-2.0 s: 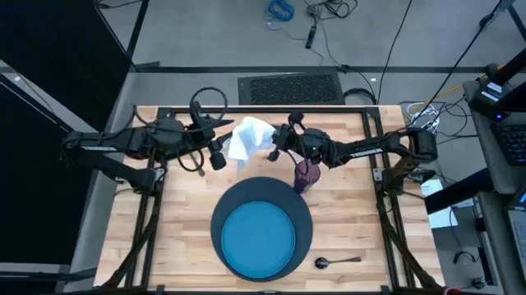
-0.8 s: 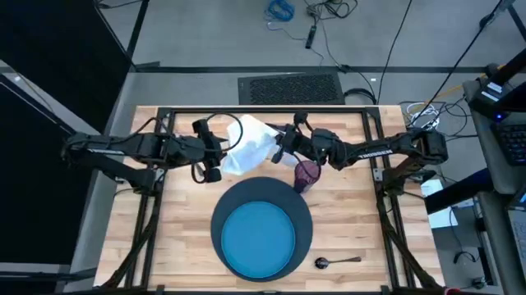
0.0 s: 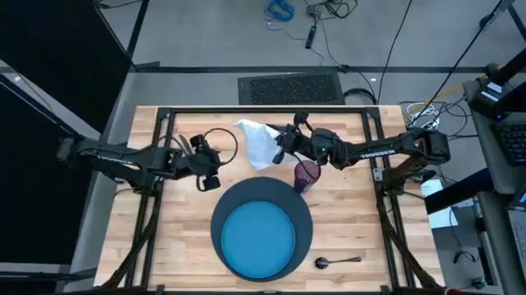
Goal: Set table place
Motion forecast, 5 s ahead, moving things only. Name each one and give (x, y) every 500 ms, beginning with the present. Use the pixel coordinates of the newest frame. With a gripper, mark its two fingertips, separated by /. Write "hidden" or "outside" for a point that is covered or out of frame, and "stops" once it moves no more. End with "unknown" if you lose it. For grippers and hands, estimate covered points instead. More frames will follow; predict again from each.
white cloth napkin: (263, 145) (259, 163) (258, 167) (258, 167) (258, 167) (256, 167) (250, 163) (243, 161) (241, 161) stops
left gripper: (220, 151)/(219, 165) (226, 142)/(226, 152) (227, 137)/(228, 147) (227, 138)/(228, 146) (228, 139)/(229, 143) (226, 139)/(226, 141) (217, 138)/(217, 140) (209, 137)/(209, 138) stops
right gripper: (265, 124)/(266, 125) (258, 138)/(259, 140) (255, 144)/(256, 146) (254, 146)/(255, 147) (254, 147)/(255, 148) (256, 143)/(262, 154) (258, 138)/(265, 157) (256, 139)/(263, 157) (253, 143)/(259, 158) (253, 137)/(256, 152) (253, 148)/(257, 161)

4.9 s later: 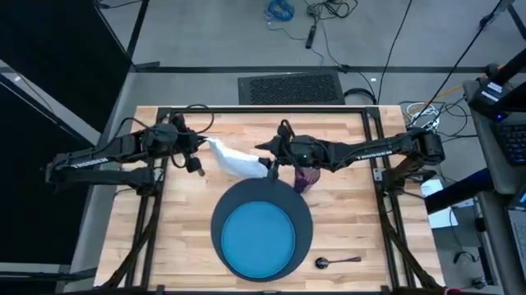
white cloth napkin: (238, 161) (235, 161) (234, 161) (232, 160) (228, 156) (224, 152) (226, 150) (227, 151) (229, 159) (235, 176) (237, 177)
left gripper: (207, 138)/(207, 139) (207, 137)/(207, 139) (208, 136)/(208, 138) (207, 134)/(207, 136) (204, 130)/(204, 131) (201, 125)/(201, 127) (206, 125)/(206, 127) (206, 127)/(206, 128) (204, 136)/(204, 137) (206, 149)/(206, 150) (210, 152)/(210, 154)
right gripper: (254, 147)/(258, 160) (251, 152)/(255, 165) (248, 151)/(253, 163) (247, 149)/(251, 161) (246, 149)/(249, 161) (246, 149)/(247, 161) (244, 150)/(246, 161) (245, 153)/(246, 159) (245, 155)/(246, 158) (246, 158)/(247, 161) (249, 157)/(249, 160)

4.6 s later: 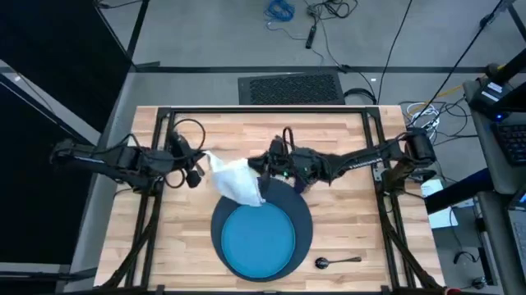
white cloth napkin: (236, 180) (237, 176) (238, 172) (239, 167) (239, 188) (239, 200) (241, 182) (244, 170) stops
left gripper: (206, 152)/(206, 153) (211, 152)/(211, 154) (216, 153)/(216, 154) (220, 153)/(220, 155) (216, 169)/(216, 170) (213, 178)/(213, 179) (216, 160)/(216, 161) (220, 145)/(220, 147) (227, 139)/(227, 141) (224, 141)/(224, 143) (222, 144)/(222, 146)
right gripper: (247, 159)/(247, 161) (249, 157)/(250, 159) (251, 155)/(252, 157) (254, 152)/(254, 155) (243, 171)/(243, 173) (237, 180)/(238, 182) (253, 154)/(254, 156) (266, 139)/(267, 142) (270, 137)/(271, 139) (270, 151)/(271, 153) (269, 160)/(270, 162)

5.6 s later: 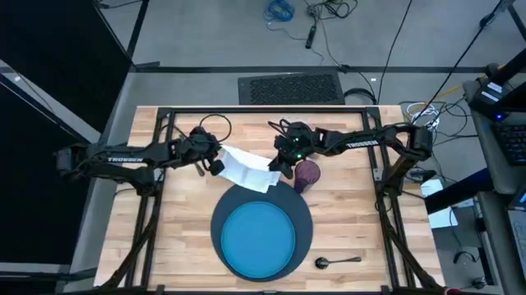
left gripper: (222, 146)/(222, 147) (222, 150)/(220, 154) (221, 154)/(219, 160) (222, 154)/(219, 163) (218, 152)/(215, 165) (211, 145)/(215, 154) (210, 125)/(215, 134) (214, 125)/(218, 133) (217, 128)/(221, 136) (219, 130)/(223, 138) (220, 131)/(224, 140)
right gripper: (268, 165)/(270, 169) (265, 158)/(266, 164) (262, 152)/(262, 160) (262, 152)/(262, 160) (261, 148)/(260, 157) (267, 157)/(268, 166) (266, 171)/(270, 180) (263, 163)/(266, 173) (273, 146)/(280, 154) (285, 143)/(294, 150) (292, 152)/(300, 158)

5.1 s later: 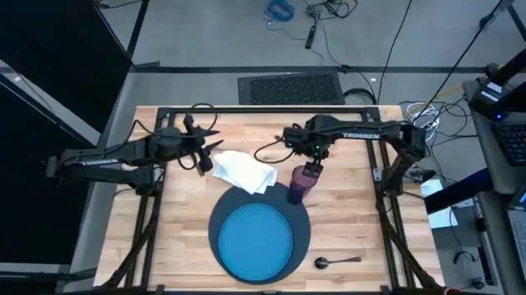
purple plastic cup: (302, 184) (281, 194) (270, 208) (258, 221) (258, 225) (266, 222) (270, 201) (270, 183) (270, 180) (270, 180) (268, 176)
right gripper: (293, 153)/(301, 160) (292, 144)/(300, 151) (278, 169)/(286, 177) (264, 194)/(273, 204) (250, 209)/(265, 223) (239, 219)/(265, 231) (240, 211)/(271, 219) (244, 191)/(275, 199) (244, 190)/(277, 190) (254, 189)/(277, 186) (256, 174)/(276, 176)

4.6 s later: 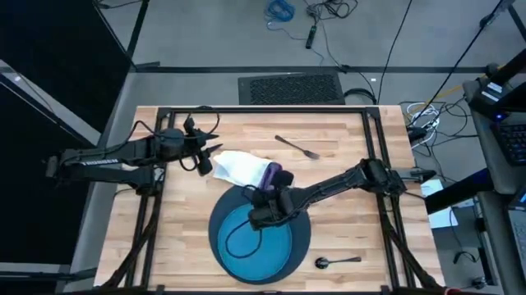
purple plastic cup: (270, 180) (268, 174) (298, 132) (321, 109) (325, 118) (326, 122) stops
right gripper: (256, 188)/(277, 185) (256, 171)/(275, 173) (291, 125)/(307, 132) (317, 101)/(332, 109) (321, 107)/(335, 116) (323, 109)/(336, 117) (323, 107)/(337, 115) (323, 104)/(338, 111) (318, 105)/(332, 112) (294, 130)/(306, 138) (269, 156)/(279, 164)

